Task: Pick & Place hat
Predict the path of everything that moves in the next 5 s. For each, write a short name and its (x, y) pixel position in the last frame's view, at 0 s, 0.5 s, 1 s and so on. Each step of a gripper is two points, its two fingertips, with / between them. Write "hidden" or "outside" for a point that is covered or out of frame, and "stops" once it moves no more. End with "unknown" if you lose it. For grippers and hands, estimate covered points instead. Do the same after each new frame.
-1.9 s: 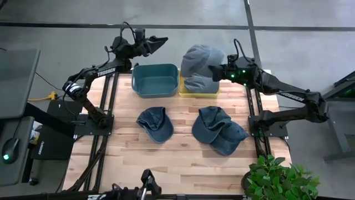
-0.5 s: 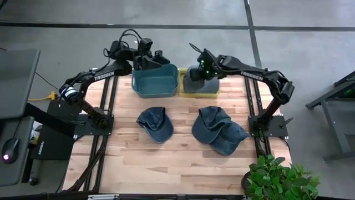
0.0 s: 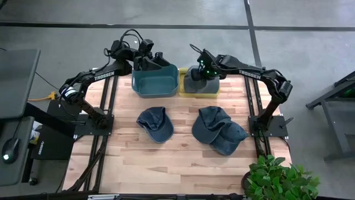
robot's left gripper: (170, 65)/(161, 68) (169, 66)/(161, 69) (169, 66)/(161, 68) (170, 66)/(161, 68) (170, 66)/(162, 68) (170, 67)/(162, 69) (170, 68)/(162, 70) (170, 68)/(162, 70) (167, 68)/(158, 71) (160, 68)/(149, 73) (155, 78)/(146, 81)
robot's right gripper: (202, 77)/(203, 77) (206, 75)/(212, 75) (209, 71)/(212, 70) (212, 81)/(212, 81) (210, 83)/(210, 83) (204, 79)/(204, 79) (204, 84)/(204, 84) (206, 78)/(206, 78) (205, 71)/(205, 71) (200, 84)/(200, 84) (202, 100)/(202, 100)

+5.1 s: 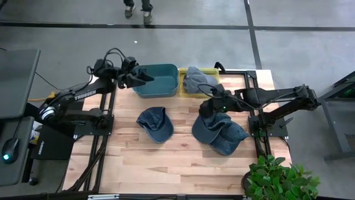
teal-blue denim cap: (210, 124) (210, 124) (210, 124) (210, 124) (210, 124) (209, 124) (208, 123) (203, 121) (193, 116) (184, 111) (179, 91)
robot's left gripper: (154, 80)/(146, 83) (157, 94)/(149, 98) (158, 100)/(149, 105) (157, 101)/(148, 105) (158, 101)/(150, 105) (160, 101)/(153, 104) (160, 101)/(154, 104) (160, 100)/(155, 103) (161, 100)/(155, 103) (160, 100)/(155, 103) (162, 97)/(156, 100)
robot's right gripper: (204, 103)/(204, 103) (212, 119)/(212, 119) (218, 131)/(219, 129) (225, 130)/(224, 121) (227, 130)/(226, 119) (222, 128)/(222, 119) (222, 125)/(222, 124) (216, 123)/(216, 122) (208, 122)/(209, 122) (199, 116)/(199, 116) (204, 93)/(204, 93)

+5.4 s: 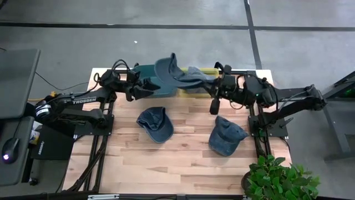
teal-blue denim cap: (176, 74) (166, 69) (164, 67) (169, 61) (175, 53) (175, 51) (172, 52) (171, 53) (172, 62) (173, 71) (166, 70)
robot's left gripper: (160, 88)/(154, 93) (159, 79)/(153, 83) (159, 77)/(154, 80) (157, 71)/(151, 76) (166, 62)/(159, 69) (178, 57)/(170, 65) (176, 49)/(169, 58) (173, 55)/(173, 55) (175, 55)/(175, 55) (174, 57)/(174, 57) (158, 77)/(158, 77)
robot's right gripper: (199, 81)/(199, 81) (190, 75)/(190, 75) (188, 73)/(188, 73) (191, 68)/(191, 68) (198, 60)/(198, 60) (198, 60)/(198, 59) (197, 61)/(197, 60) (194, 60)/(195, 60) (200, 63)/(201, 59) (210, 64)/(211, 60) (206, 69)/(207, 65)

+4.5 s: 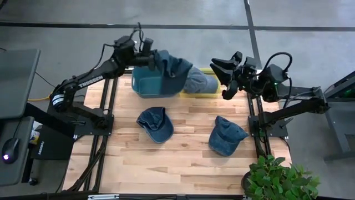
teal-blue denim cap: (173, 71) (166, 69) (159, 68) (151, 66) (151, 71) (151, 76) (151, 81) stops
robot's left gripper: (173, 58)/(173, 58) (157, 78)/(157, 78) (155, 75)/(155, 75) (145, 67)/(145, 67) (149, 70)/(149, 70) (152, 76)/(152, 76) (155, 78)/(155, 78) (158, 79)/(158, 79) (156, 78)/(157, 79) (155, 77)/(158, 78) (144, 67)/(151, 71)
robot's right gripper: (210, 64)/(212, 60) (206, 69)/(207, 65) (202, 77)/(204, 73) (201, 89)/(202, 85) (201, 93)/(202, 89) stops

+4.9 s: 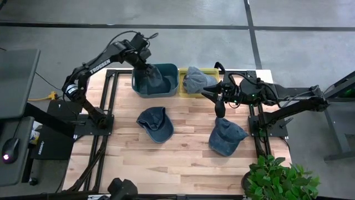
robot's left gripper: (147, 69)/(153, 73) (146, 70)/(148, 71) (153, 86)/(153, 86) (154, 98)/(154, 98) (150, 91)/(150, 91) (147, 89)/(147, 89) (149, 90)/(149, 90) (146, 98)/(146, 98) (142, 119)/(142, 119) (131, 116)/(135, 116) (133, 119)/(140, 116)
robot's right gripper: (202, 93)/(203, 89) (202, 93)/(203, 89) (199, 96)/(201, 91) (198, 95)/(199, 91) (198, 94)/(200, 90) (198, 94)/(200, 89) (198, 94)/(200, 90) (198, 99)/(199, 95) (199, 111)/(200, 106) (201, 117)/(201, 112) (201, 119)/(201, 114)

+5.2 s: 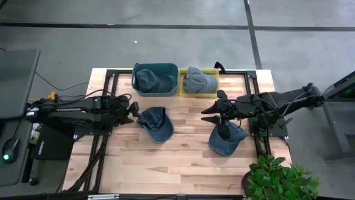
navy denim cap: (156, 124) (156, 124) (156, 124) (157, 124) (158, 121) (158, 111) (161, 98) (164, 86) (167, 77) (170, 70) (174, 72)
robot's left gripper: (134, 121)/(140, 116) (137, 123)/(143, 117) (142, 123)/(146, 119) (144, 121)/(144, 121) (148, 116)/(148, 116) (148, 111)/(148, 111) (148, 100)/(148, 100) (151, 89)/(151, 90) (149, 75)/(149, 75) (149, 72)/(149, 72) (156, 73)/(156, 73)
robot's right gripper: (201, 119)/(201, 114) (202, 119)/(202, 114) (202, 117)/(202, 112) (202, 118)/(202, 113) (202, 118)/(202, 113) (202, 117)/(202, 112) (199, 111)/(200, 106) (198, 103)/(199, 98) (197, 96)/(199, 90) (189, 88)/(192, 77) (181, 86)/(185, 75)

